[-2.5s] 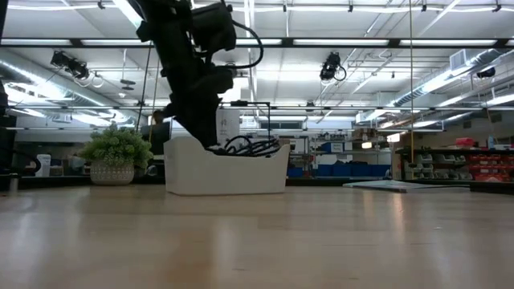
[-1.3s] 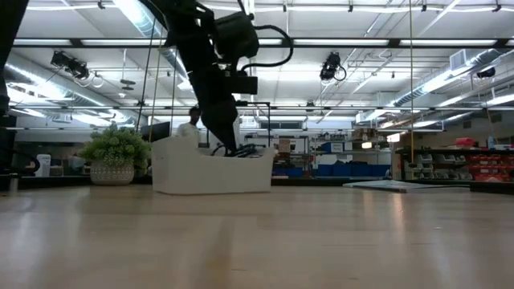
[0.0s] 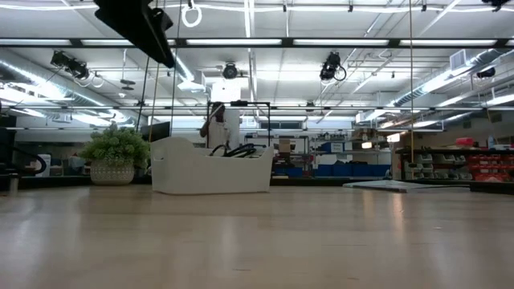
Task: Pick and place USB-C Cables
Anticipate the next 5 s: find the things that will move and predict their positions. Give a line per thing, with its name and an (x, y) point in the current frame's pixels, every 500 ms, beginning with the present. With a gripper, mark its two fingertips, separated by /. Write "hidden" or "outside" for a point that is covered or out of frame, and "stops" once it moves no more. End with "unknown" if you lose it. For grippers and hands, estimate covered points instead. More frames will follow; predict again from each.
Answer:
robot's left gripper: (173, 65)/(164, 59) (160, 54)/(154, 43) (137, 32)/(132, 16) (134, 42)/(128, 25) (122, 18)/outside (115, 42)/(100, 21) (126, 44)/(122, 39) (138, 65)/(138, 65) (123, 70)/(123, 70) (127, 82)/(127, 82) (141, 97)/(141, 97)
robot's right gripper: outside outside outside outside/(392, 6) (400, 10)/(399, 26) outside/(403, 0) outside outside outside stops

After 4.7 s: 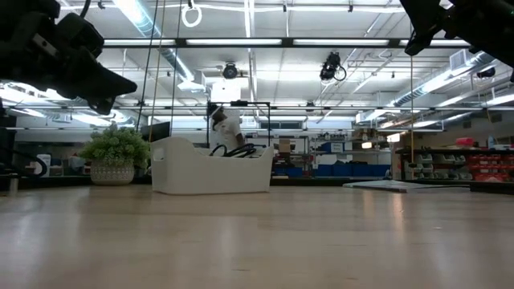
robot's left gripper: (134, 87)/(134, 87) (136, 109)/(136, 109) (128, 109)/(126, 107) (128, 108)/(127, 106) (129, 96)/(127, 93) (129, 95)/(127, 92) (126, 74)/(124, 71) (124, 61)/(122, 57) stops
robot's right gripper: outside outside outside outside/(384, 9) (389, 40)/(376, 50) (389, 43)/(376, 52) (396, 93)/(384, 97) (412, 129)/(397, 129) (414, 108)/(399, 110) (413, 81)/(399, 86) (413, 75)/(399, 81)

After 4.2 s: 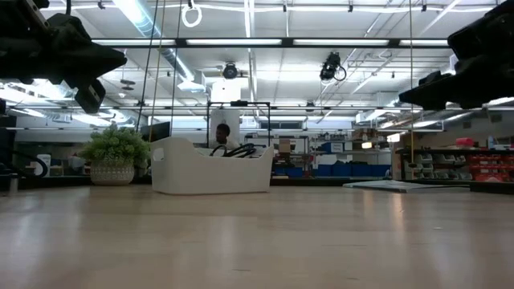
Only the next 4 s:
robot's right gripper: (413, 98)/(399, 101) (413, 75)/(399, 81) stops

